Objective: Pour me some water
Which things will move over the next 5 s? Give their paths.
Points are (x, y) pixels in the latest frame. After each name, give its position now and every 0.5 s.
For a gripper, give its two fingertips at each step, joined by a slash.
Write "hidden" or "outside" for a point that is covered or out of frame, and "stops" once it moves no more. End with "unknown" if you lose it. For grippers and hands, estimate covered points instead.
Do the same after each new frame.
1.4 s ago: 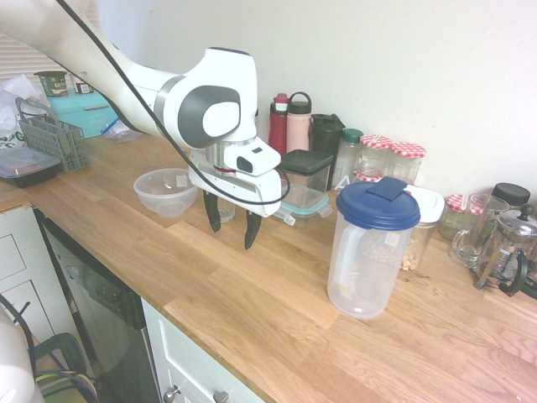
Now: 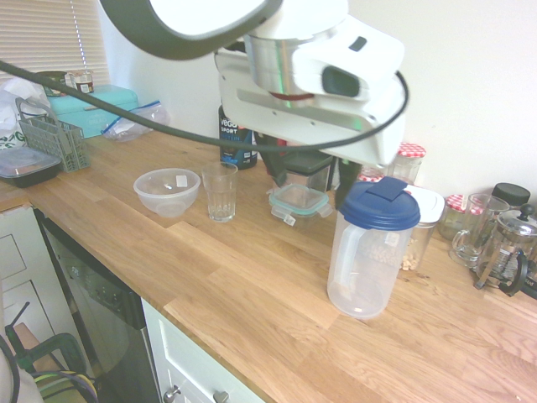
clear plastic pitcher with blue lid: (369, 247) (369, 247) (369, 247) (369, 247) (367, 245) (322, 206) (277, 167) (262, 164) (264, 165) (242, 161) (244, 153)
gripper: (342, 203)/(289, 182) (377, 254)/(324, 232) (366, 250)/(325, 235) (357, 248)/(334, 240) (353, 251)/(348, 249) (344, 212)/(340, 211) (295, 146)/(291, 146) (276, 131)/(273, 131) (268, 116)/(266, 117) (241, 114)/(238, 115) (246, 119)/(244, 120)

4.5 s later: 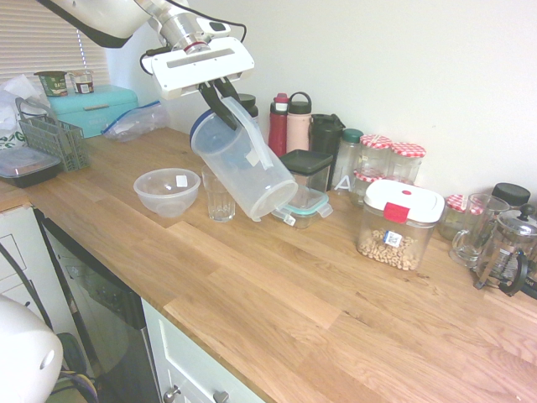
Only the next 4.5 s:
clear plastic pitcher with blue lid: (241, 160) (245, 153) (248, 145) (253, 141) (270, 176) (313, 209) (347, 227) (354, 233) (360, 239) (364, 243)
gripper: (240, 114)/(238, 115) (246, 120)/(244, 121) (250, 103)/(248, 105) (260, 105)/(257, 106) (268, 154)/(264, 154) (304, 191)/(301, 191) (325, 223)/(322, 221) (343, 229)/(340, 227) (328, 234)/(326, 232) (336, 238)/(329, 232)

